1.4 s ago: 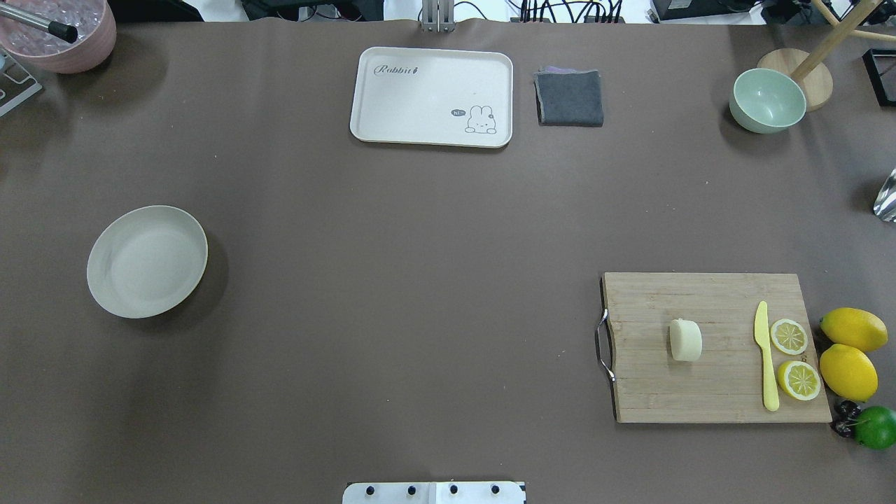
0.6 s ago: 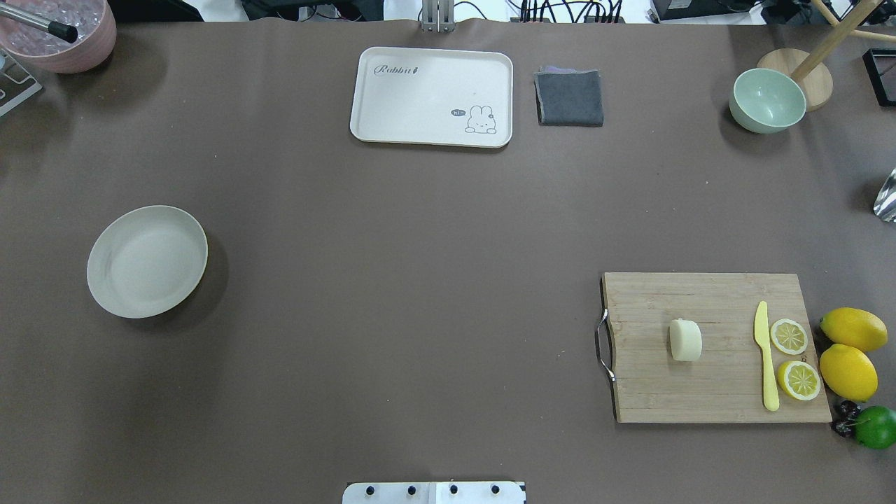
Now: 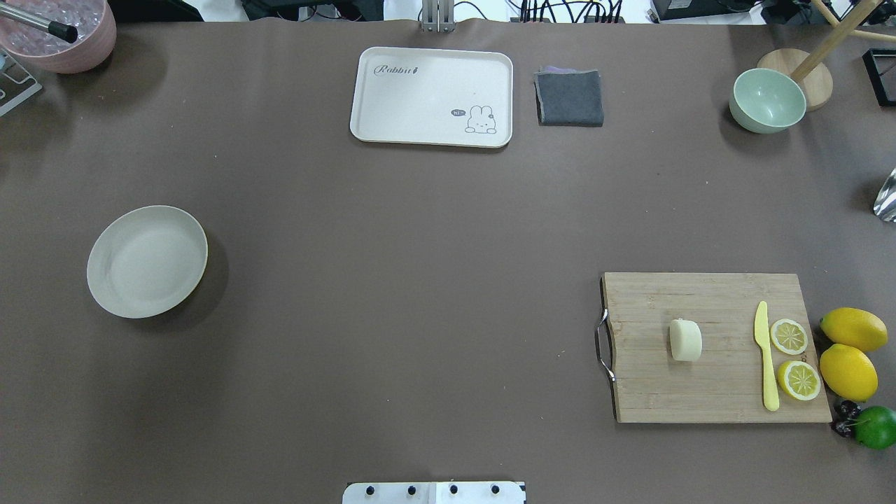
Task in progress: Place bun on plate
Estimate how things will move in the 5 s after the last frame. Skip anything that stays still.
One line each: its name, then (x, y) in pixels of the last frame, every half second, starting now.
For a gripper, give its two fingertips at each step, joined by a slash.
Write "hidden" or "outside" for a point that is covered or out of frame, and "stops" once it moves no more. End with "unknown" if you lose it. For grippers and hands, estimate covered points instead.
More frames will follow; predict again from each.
round cream plate: (147, 262) (147, 262) (147, 262) (147, 262) (147, 262) (147, 262) (147, 262) (147, 262) (148, 262) (150, 261) (173, 249)
robot's left gripper: outside outside outside outside outside outside (5, 211)/(50, 212) (61, 230)/(102, 231) (81, 241)/(114, 244) (98, 247)/(109, 249) (118, 246)/(120, 246)
robot's right gripper: outside outside outside outside outside outside (883, 227)/outside (858, 232)/outside (857, 232)/outside (855, 229)/outside (850, 223)/outside

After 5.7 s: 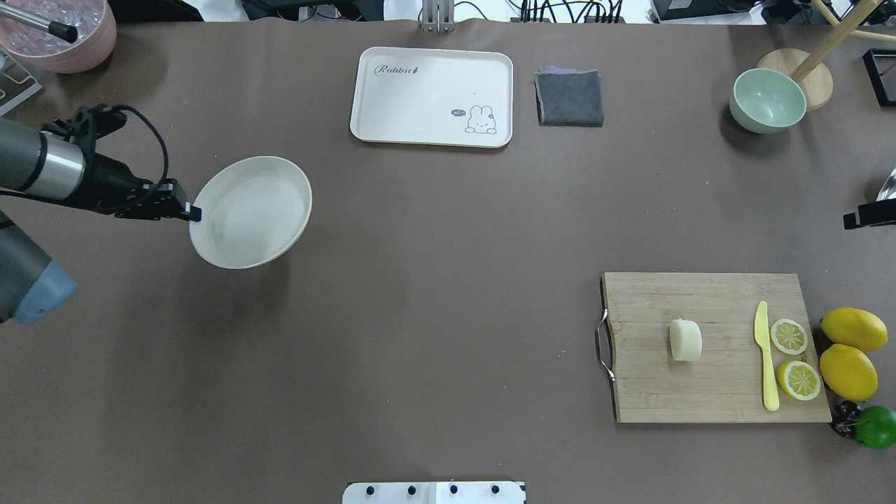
round cream plate: (251, 211) (390, 246) (418, 270) (424, 277) stops
white steamed bun: (685, 340) (685, 340) (685, 340) (685, 340) (685, 340) (685, 340) (685, 340) (686, 339) (646, 321) (560, 286) (462, 264)
robot's left gripper: (244, 221)/(245, 220) (338, 250)/(340, 250) (363, 274)/(365, 274) (331, 251)/(361, 245) (190, 170)/(241, 162) (26, 110)/(81, 111) outside/(34, 103) outside/(33, 106) outside/(33, 106) outside/(32, 108) outside/(24, 119)
robot's right gripper: (849, 221)/outside (849, 221)/outside (849, 220)/outside (826, 211)/(877, 215) (745, 237)/(798, 243) (687, 293)/(739, 296) (666, 329)/(718, 328) (670, 336)/(699, 335) (652, 324)/(662, 324) (554, 281)/(565, 282) (444, 255)/(455, 256)

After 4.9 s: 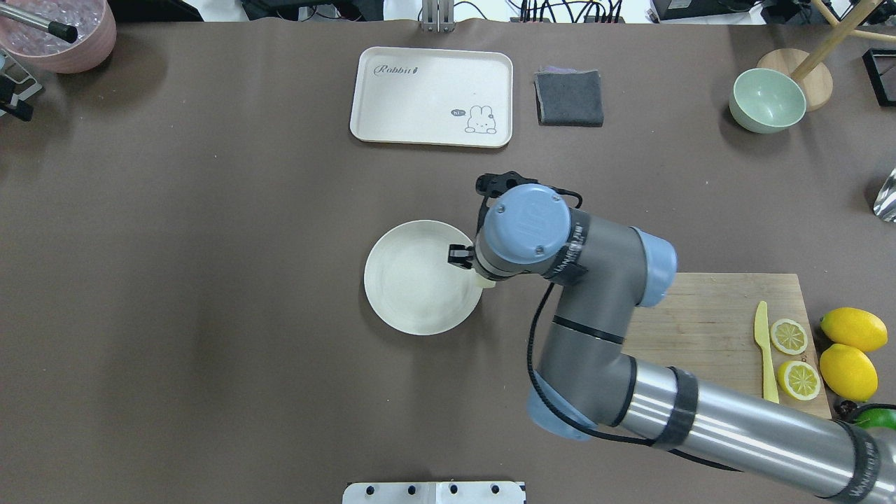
white steamed bun: (482, 267) (418, 259) (412, 265) stops
robot's left gripper: outside/(26, 116) outside/(20, 125) outside/(2, 149) outside outside outside stops
robot's right gripper: (471, 260)/(481, 261) (412, 255)/(430, 258) (394, 253)/(444, 261) (405, 232)/(458, 241) (474, 196)/(528, 202) (645, 143)/(701, 134) (858, 168)/outside outside outside outside outside

